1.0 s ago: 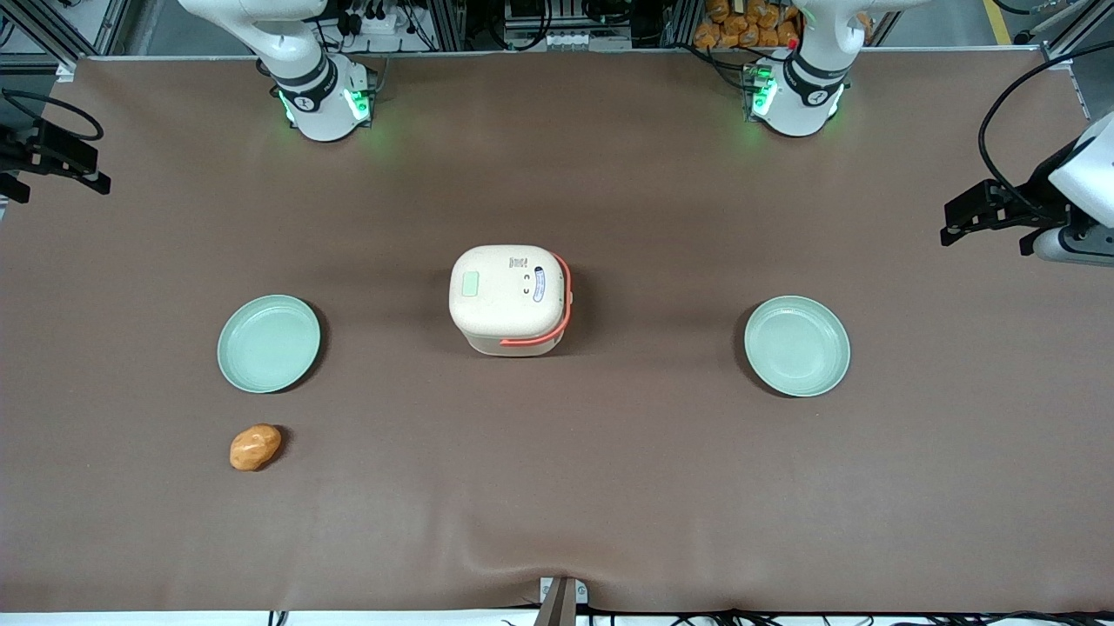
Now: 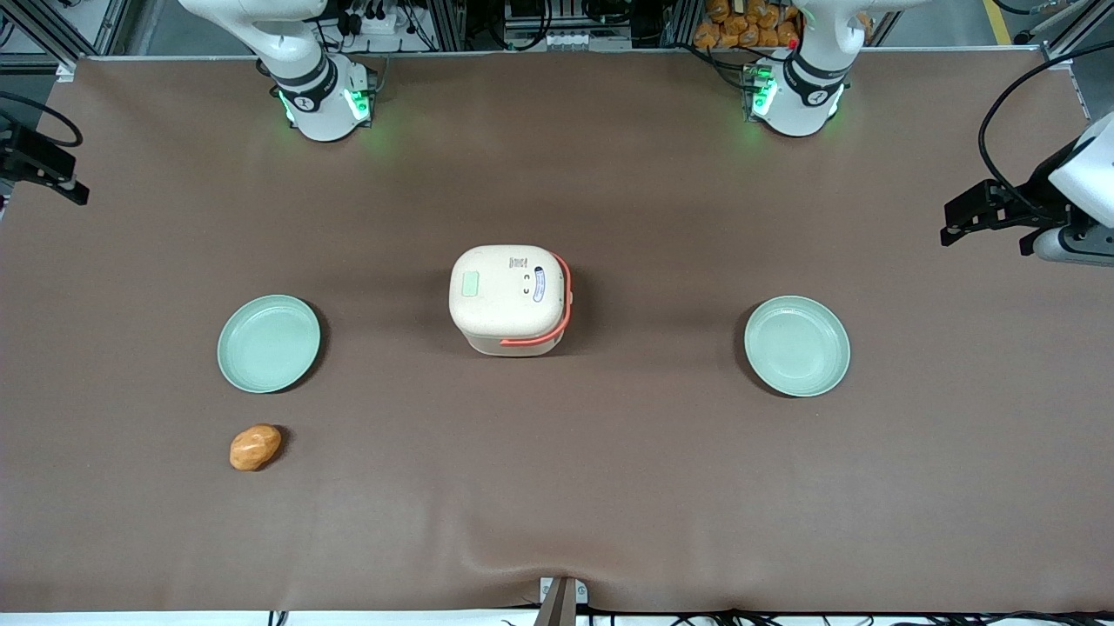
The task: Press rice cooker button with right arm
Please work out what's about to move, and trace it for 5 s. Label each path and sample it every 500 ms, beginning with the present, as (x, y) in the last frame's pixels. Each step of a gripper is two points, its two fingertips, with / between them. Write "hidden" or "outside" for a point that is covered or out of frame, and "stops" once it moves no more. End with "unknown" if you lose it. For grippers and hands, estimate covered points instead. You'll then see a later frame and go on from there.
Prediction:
gripper: (5, 206)/(84, 198) (130, 222)/(171, 216) (292, 244)/(293, 244) (376, 273)/(377, 273) (411, 281)/(411, 281) (446, 281)/(447, 280) (462, 285)/(463, 284) (467, 284)/(467, 284) (468, 283)/(468, 283) (470, 285)/(470, 285) (402, 269)/(430, 265)

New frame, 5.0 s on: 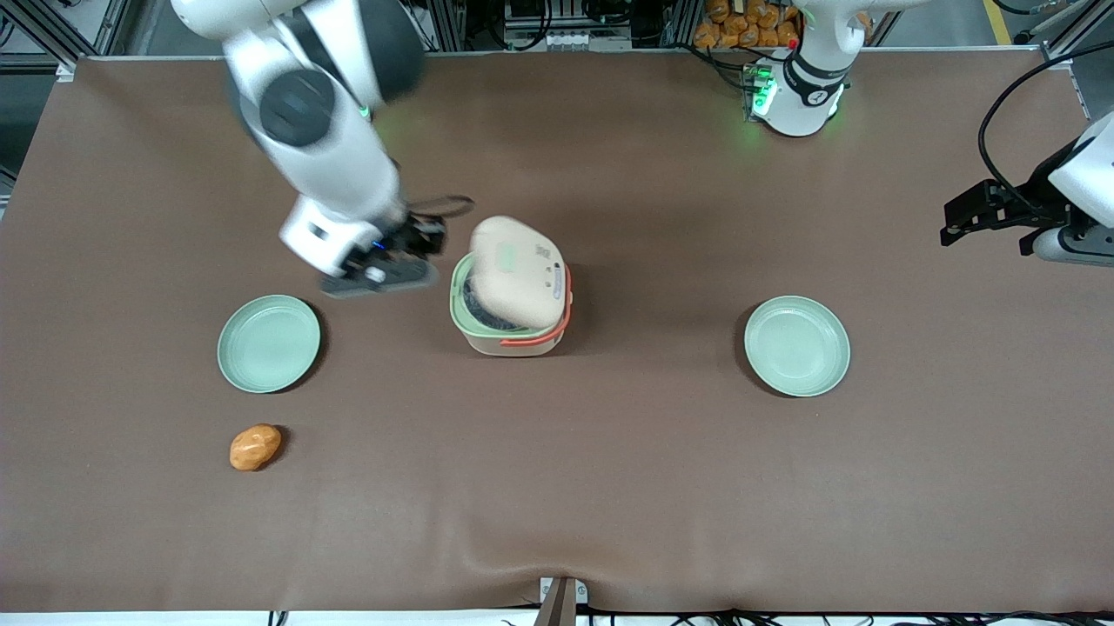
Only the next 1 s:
white rice cooker lid: (517, 271) (532, 269) (547, 267)
gripper: (391, 264)/(422, 260) (167, 234)/(239, 238) (70, 219)/(143, 220)

